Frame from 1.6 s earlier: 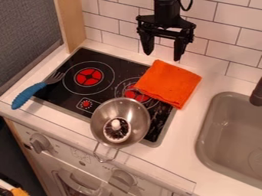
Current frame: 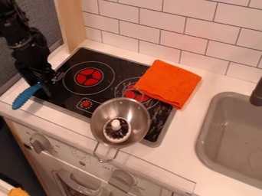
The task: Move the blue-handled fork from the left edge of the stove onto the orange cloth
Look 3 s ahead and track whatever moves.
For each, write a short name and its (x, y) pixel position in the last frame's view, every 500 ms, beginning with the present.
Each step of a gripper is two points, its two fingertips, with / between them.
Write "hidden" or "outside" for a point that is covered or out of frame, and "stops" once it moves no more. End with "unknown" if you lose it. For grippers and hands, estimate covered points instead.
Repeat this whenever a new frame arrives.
blue-handled fork: (37, 89) (41, 91) (62, 84) (107, 63) (149, 60) (162, 71) (161, 85)
black robot gripper: (34, 87)/(50, 96) (35, 92)/(49, 99) (54, 87)/(68, 92) (101, 67)/(115, 70) (143, 66)/(156, 69) (153, 73)/(170, 77) (149, 76)/(175, 81)

